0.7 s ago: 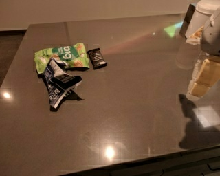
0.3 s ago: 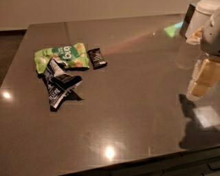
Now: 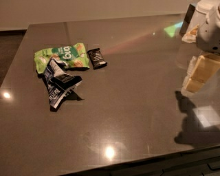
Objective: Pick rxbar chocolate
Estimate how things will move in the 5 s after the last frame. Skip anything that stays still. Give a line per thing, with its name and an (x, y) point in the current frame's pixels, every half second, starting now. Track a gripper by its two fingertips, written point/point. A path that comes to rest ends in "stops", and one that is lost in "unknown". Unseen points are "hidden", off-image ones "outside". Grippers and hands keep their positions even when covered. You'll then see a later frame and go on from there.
robot gripper: (186, 93)/(184, 40) (168, 84)/(170, 36) (152, 78)/(157, 34) (137, 73)/(146, 34) (125, 71)/(135, 36) (116, 71)/(127, 38) (107, 72)/(119, 40) (101, 71)/(113, 41) (97, 70)/(109, 42) (94, 70)/(106, 43) (92, 71)/(102, 45)

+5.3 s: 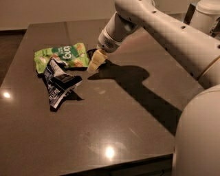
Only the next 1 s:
robot gripper: (90, 71)/(100, 48) (91, 67)/(98, 53) (94, 64)/(97, 57)

